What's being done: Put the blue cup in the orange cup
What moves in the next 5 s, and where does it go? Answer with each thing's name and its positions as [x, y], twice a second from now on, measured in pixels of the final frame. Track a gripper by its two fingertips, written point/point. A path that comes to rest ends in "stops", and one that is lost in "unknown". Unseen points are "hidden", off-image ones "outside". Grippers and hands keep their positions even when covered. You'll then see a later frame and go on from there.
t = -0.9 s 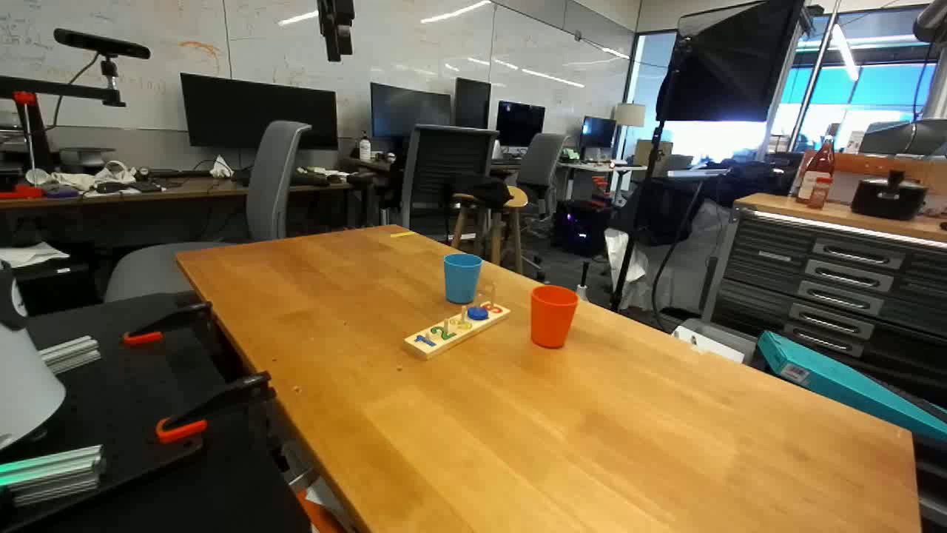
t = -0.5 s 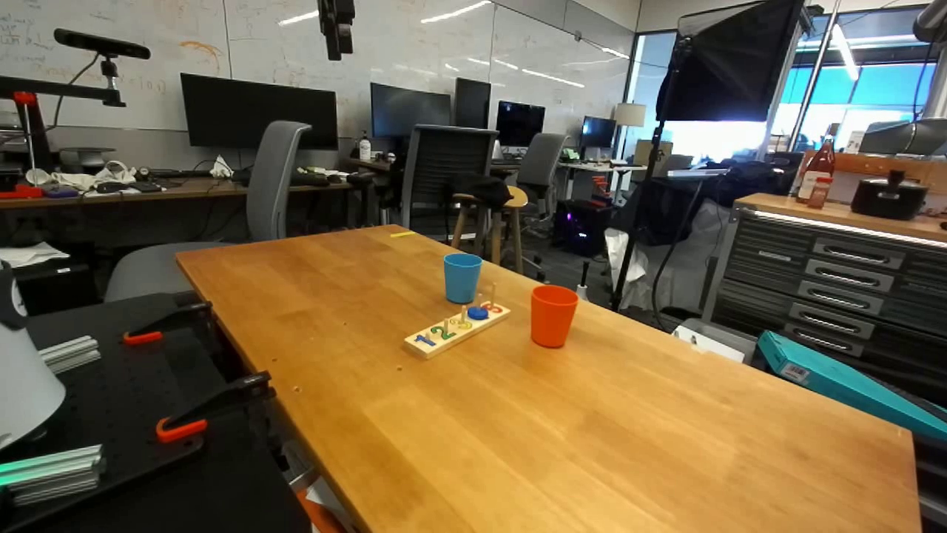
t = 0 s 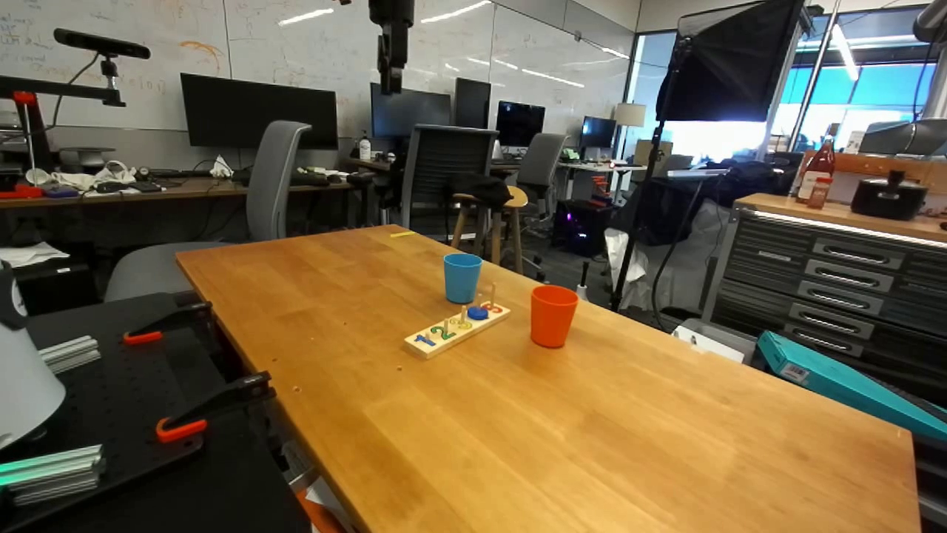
blue plastic cup: [462, 278] [462, 278] [462, 278] [462, 278] [462, 278] [462, 278] [462, 278] [462, 278] [467, 276] [486, 270] [519, 260]
gripper: [397, 92]/[388, 95] [447, 157]/[440, 156] [461, 200]/[453, 199] [466, 224]/[458, 221] [465, 229]/[458, 225] [468, 253]/[461, 248] [469, 272]/[464, 262] [464, 282]/[461, 274] [463, 281]/[462, 280] [483, 255]/[483, 255] [530, 236]/[530, 236]

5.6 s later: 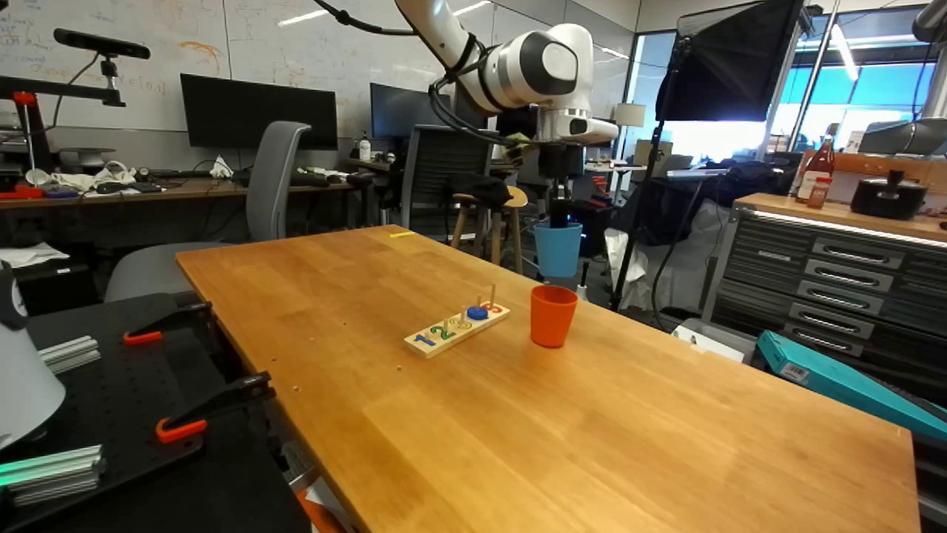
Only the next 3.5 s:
blue plastic cup: [558, 249] [556, 269] [553, 302] stops
gripper: [558, 254]/[558, 253] [556, 272]/[556, 271] [558, 287]/[558, 286] [531, 244]/[526, 245] [515, 178]/[493, 187] [521, 173]/[484, 180] [517, 173]/[480, 176] [525, 158]/[490, 159]

